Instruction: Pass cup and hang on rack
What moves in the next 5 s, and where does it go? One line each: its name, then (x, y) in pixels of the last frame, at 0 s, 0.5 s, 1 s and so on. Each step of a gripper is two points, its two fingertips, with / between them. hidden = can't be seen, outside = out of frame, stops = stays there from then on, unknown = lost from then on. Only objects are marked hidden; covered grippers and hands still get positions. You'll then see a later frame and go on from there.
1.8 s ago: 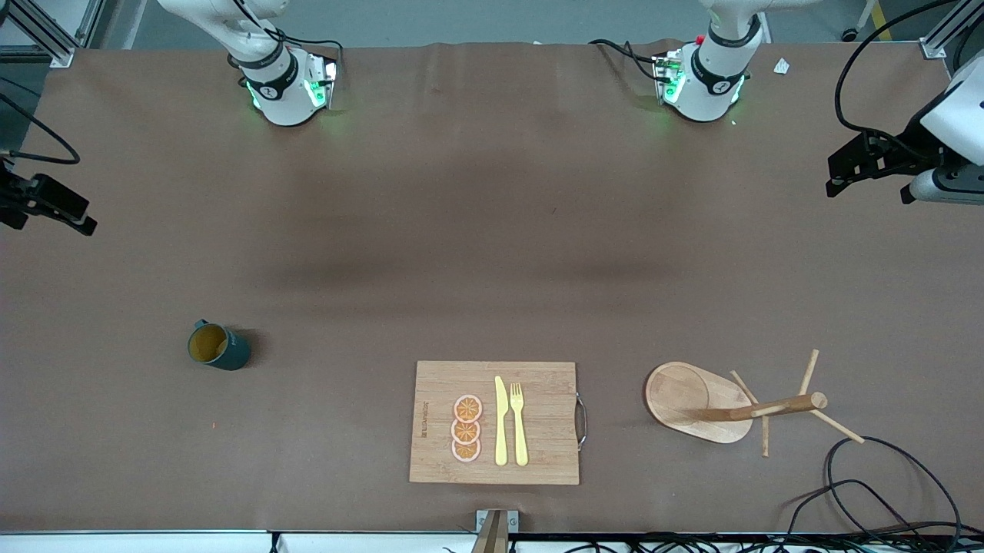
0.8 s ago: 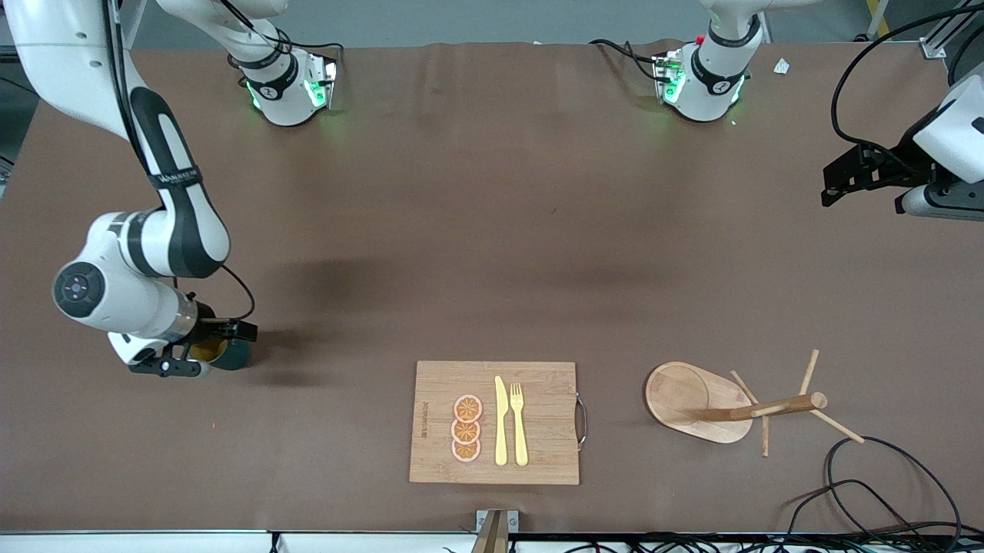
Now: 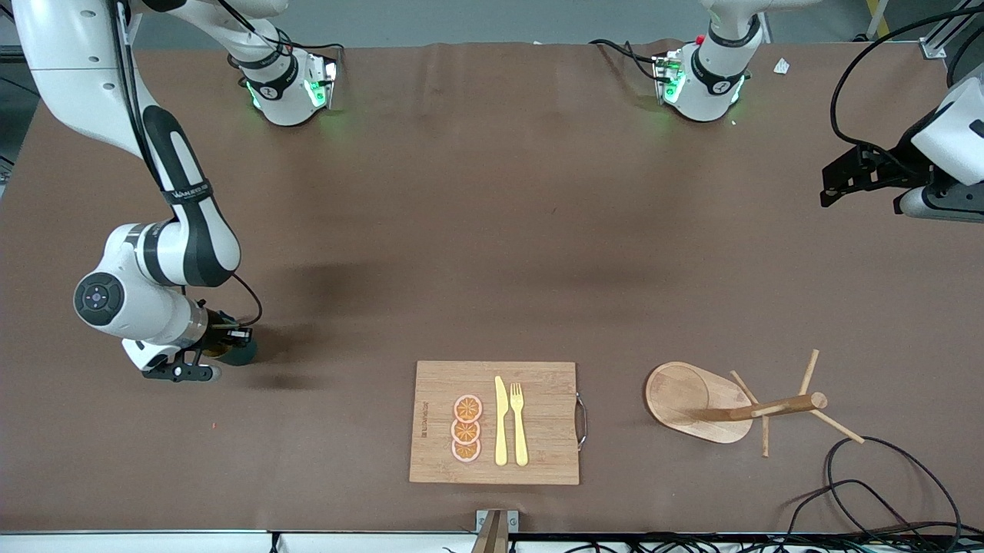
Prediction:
dark teal mug: (226, 343) (270, 344) (400, 317) (517, 288) (544, 285) stops
robot's left gripper: (824, 202)/(892, 208) (823, 203)/(890, 210) (826, 204)/(893, 210) (823, 206)/(890, 212) (813, 211)/(878, 217) (782, 220)/(844, 221) (702, 229)/(761, 224) (591, 236)/(644, 226) (536, 236)/(580, 218) (510, 235)/(546, 214) (511, 232)/(544, 213)
robot's right gripper: (237, 341)/(242, 341) (259, 340)/(261, 340) (420, 295)/(422, 295) (533, 277)/(535, 277) (551, 276)/(560, 275) (492, 294)/(535, 296) (317, 348)/(371, 352) (174, 370)/(226, 382) (80, 337)/(138, 342) (23, 278)/(86, 283) (17, 259)/(82, 265)

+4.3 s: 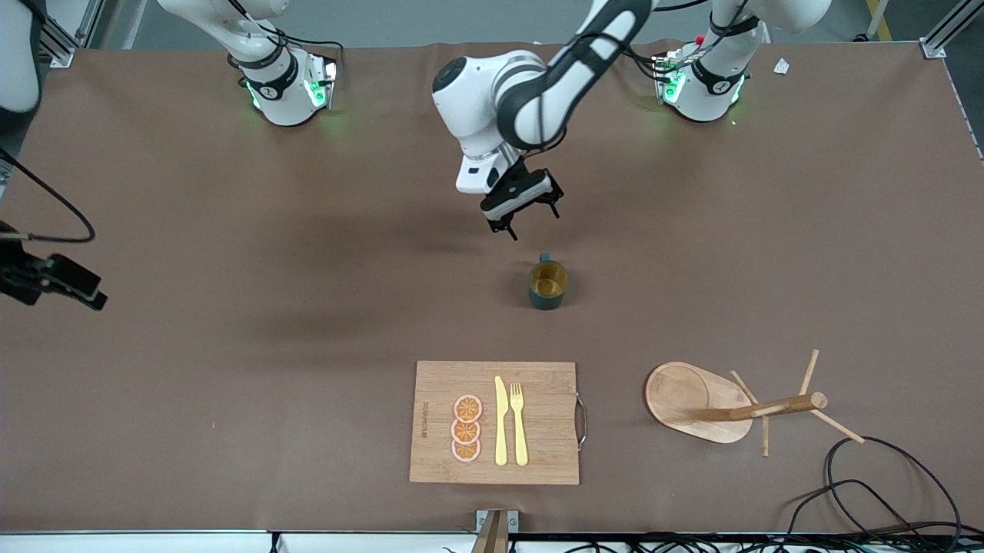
dark teal mug: (547, 284) (547, 284) (547, 284) (547, 284) (547, 284) (546, 285) (544, 286) (539, 289) (526, 291) (565, 312) (604, 333)
robot's left gripper: (516, 235)/(555, 215) (508, 230)/(542, 210) (521, 241)/(555, 225) (525, 248)/(557, 236) (529, 257)/(559, 248) (534, 266)/(557, 259) (533, 274)/(541, 272) (526, 276)/(534, 272) (503, 275)/(510, 269) (536, 292)/(542, 284) (589, 321)/(593, 311)
robot's right gripper: (37, 299)/(99, 303) (18, 261)/(83, 266) (17, 256)/(83, 261) (48, 247)/(114, 248) stops

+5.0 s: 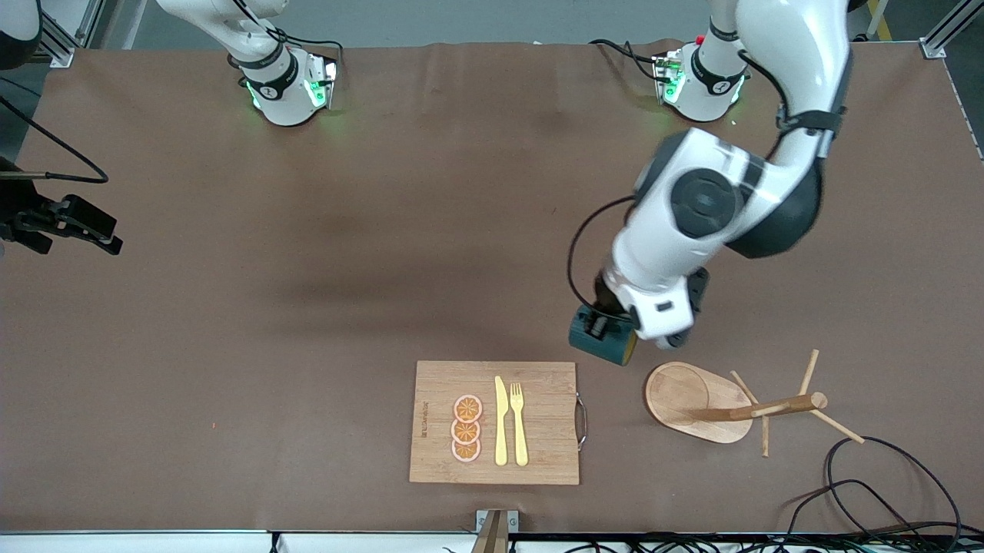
dark teal mug: (604, 333) (652, 360) (697, 387) (726, 413) (744, 424) (755, 426) (753, 425) (752, 423) (750, 410) (749, 406) (749, 415)
robot's left gripper: (589, 321)/(594, 311) (648, 350)/(650, 339) (702, 377)/(701, 365) (740, 407)/(735, 394) (755, 420)/(749, 407) (769, 423)/(763, 410) (772, 424)/(765, 411) (774, 429)/(761, 403) (794, 444)/(763, 385) (807, 440)/(773, 379) (751, 391)/(748, 338)

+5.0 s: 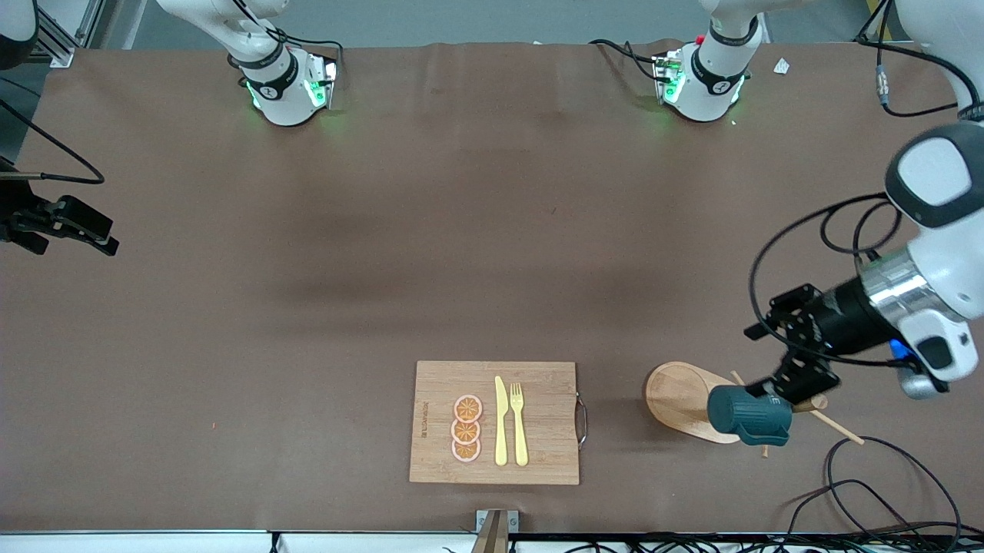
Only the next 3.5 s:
robot's left gripper: (750, 390)/(748, 338) (759, 311)/(797, 280) (813, 232)/(876, 217) (833, 176)/(898, 164) (825, 158)/(889, 149) (829, 160)/(894, 152) (828, 169)/(893, 161) unknown

